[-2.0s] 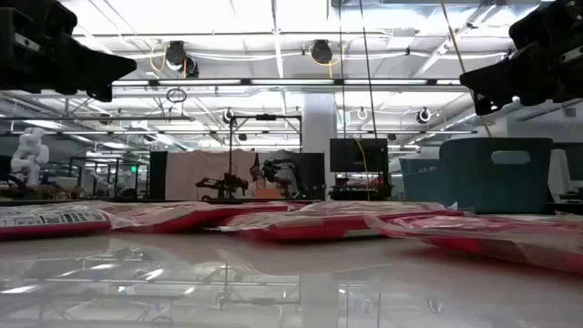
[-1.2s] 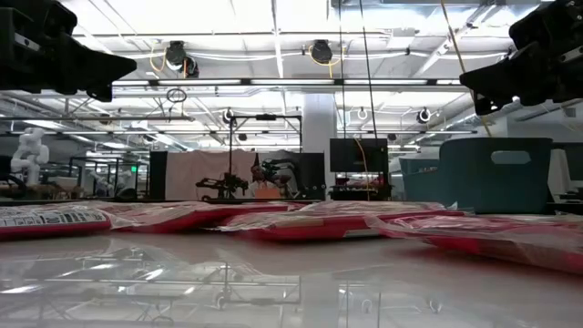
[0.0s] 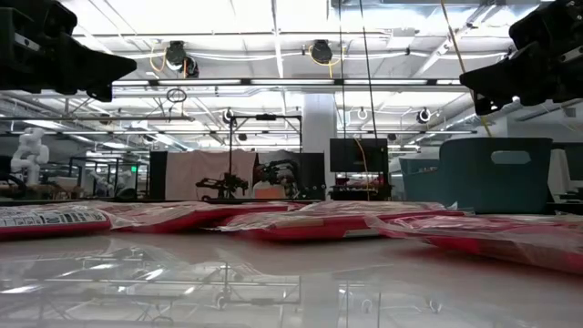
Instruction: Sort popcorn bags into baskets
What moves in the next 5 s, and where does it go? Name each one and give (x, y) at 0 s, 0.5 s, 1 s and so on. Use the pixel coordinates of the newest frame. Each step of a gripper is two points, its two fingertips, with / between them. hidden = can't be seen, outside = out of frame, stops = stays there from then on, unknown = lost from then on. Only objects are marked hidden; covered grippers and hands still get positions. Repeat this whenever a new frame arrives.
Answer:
robot's left gripper: (135, 66)/(135, 66) (135, 66)/(135, 66) (135, 66)/(135, 66) (135, 66)/(135, 66) (135, 67)/(135, 66) (135, 66)/(135, 66) (124, 5)/(124, 4) outside outside (205, 67)/(201, 64) (179, 180)/(165, 177)
robot's right gripper: (465, 96)/(465, 96) (465, 96)/(465, 96) (465, 96)/(465, 96) (465, 96)/(465, 96) (465, 96)/(465, 96) (465, 96)/(465, 96) (463, 87)/(463, 87) (459, 89)/(459, 89) (454, 98)/(454, 98) (457, 118)/(457, 118) (457, 121)/(457, 121)

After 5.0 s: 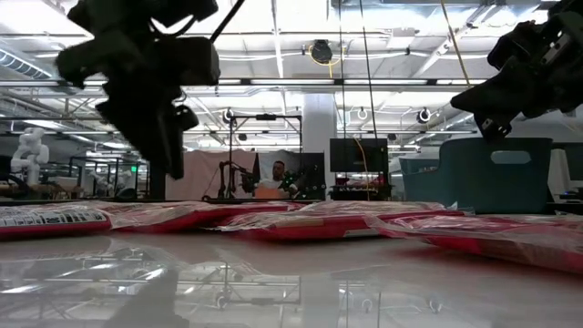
red popcorn bag: (199, 216) (199, 216) (199, 216) (203, 216) (270, 198) (310, 159) (319, 128) (292, 153) (251, 205) (238, 205) (237, 204)
robot's left gripper: (179, 180)/(165, 177) (170, 200)/(139, 217) (171, 189)/(138, 208) (169, 207)/(138, 224) (220, 202)/(218, 204) (271, 140)/(271, 141) (284, 81)/(284, 82) (287, 74)/(287, 74) (285, 86)/(285, 86) (202, 164)/(202, 165) (190, 214)/(189, 215)
robot's right gripper: (457, 121)/(457, 121) (457, 136)/(457, 136) (457, 131)/(457, 131) (455, 135)/(455, 135) (450, 128)/(450, 128) (431, 93)/(429, 96) (402, 140)/(389, 135) (383, 158)/(368, 156) (353, 187)/(343, 185) (319, 150)/(310, 139) (300, 175)/(282, 151)

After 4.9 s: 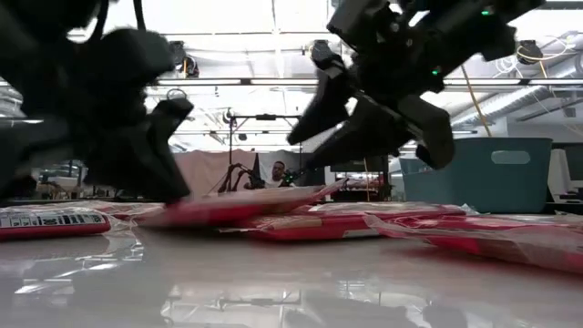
red popcorn bag: (237, 206) (235, 198) (212, 180) (231, 125) (273, 83) (318, 46) (364, 9) (370, 2) (367, 6) (365, 12) (366, 18)
red popcorn bag: (322, 226) (310, 227) (296, 226) (292, 225) stops
robot's left gripper: (191, 208)/(190, 208) (194, 218)/(193, 218) (222, 191)/(221, 192) (226, 98)/(226, 100) (208, 69)/(208, 69) outside (330, 14)/(346, 5) (350, 34)/(351, 35) (342, 42)/(343, 42) (338, 52)/(339, 53) (340, 58)/(341, 58)
robot's right gripper: (299, 169)/(285, 147) (271, 221)/(249, 186) (251, 198)/(247, 191) (260, 124)/(260, 123) (340, 40)/(340, 40) outside outside outside outside outside outside

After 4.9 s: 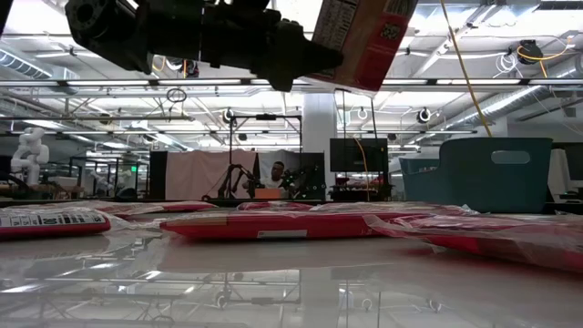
red popcorn bag: (366, 18) (368, 19) (371, 24) (375, 41) (379, 55) (383, 61) (384, 59) (401, 56) (435, 65) (450, 117) (451, 156)
robot's left gripper: (340, 57)/(341, 58) (340, 60)/(341, 61) (343, 65)/(345, 66) (342, 77)/(343, 78) (337, 101)/(338, 102) (339, 100)/(340, 101) (336, 102)/(338, 103) (295, 97)/(314, 107) (309, 102)/(326, 102) stops
robot's right gripper: outside outside outside outside outside (410, 32)/(398, 29) (399, 38)/(398, 38) (428, 34)/(428, 33) (458, 52)/(458, 52) (463, 106)/(463, 106) (460, 136)/(459, 136)

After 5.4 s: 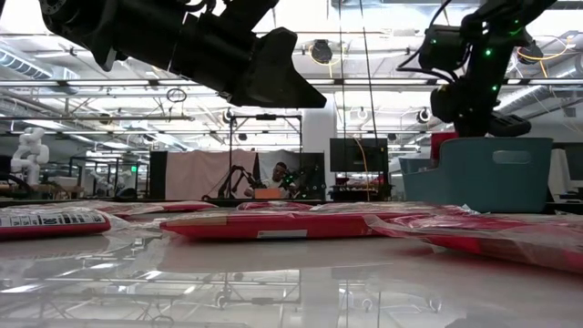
robot's left gripper: (310, 101)/(324, 102) (314, 101)/(328, 102) (315, 102)/(329, 100) (315, 110)/(329, 109) (307, 147)/(318, 147) (293, 169)/(304, 171) (307, 158)/(317, 162) (315, 203)/(320, 212) (325, 193)/(323, 196) (316, 137)/(322, 137) (313, 201)/(323, 205)
robot's right gripper: (465, 149)/(460, 145) (479, 143)/(465, 132) (481, 112)/(472, 96) (411, 50)/(412, 55) (408, 81)/(396, 84) (454, 185)/(439, 180) (411, 177)/(425, 181) (419, 187)/(433, 192) (409, 189)/(421, 189) (447, 169)/(431, 166) (462, 233)/(447, 218)

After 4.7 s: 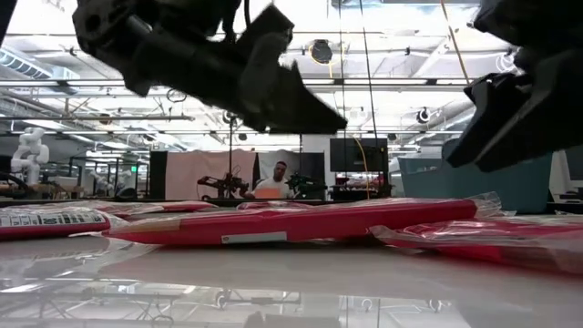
red popcorn bag: (392, 213) (389, 212) (385, 203) (378, 188) (378, 188) (362, 167) (338, 151) (335, 146) (346, 102) (345, 33) (322, 35)
robot's left gripper: (336, 134)/(344, 131) (310, 217)/(320, 222) (309, 209)/(316, 214) (291, 147)/(290, 159) (311, 181)/(319, 200) (315, 176)/(316, 176) (286, 141)/(286, 141) (286, 137)/(287, 137) (258, 58)/(267, 57) (273, 15)/(281, 7) outside
robot's right gripper: (468, 175)/(446, 170) (438, 238)/(428, 222) (417, 206)/(416, 205) (396, 170)/(396, 170) (389, 172)/(389, 172) (358, 115)/(359, 114) (313, 103)/(320, 96) (312, 144)/(313, 143) (336, 106)/(336, 106) outside outside

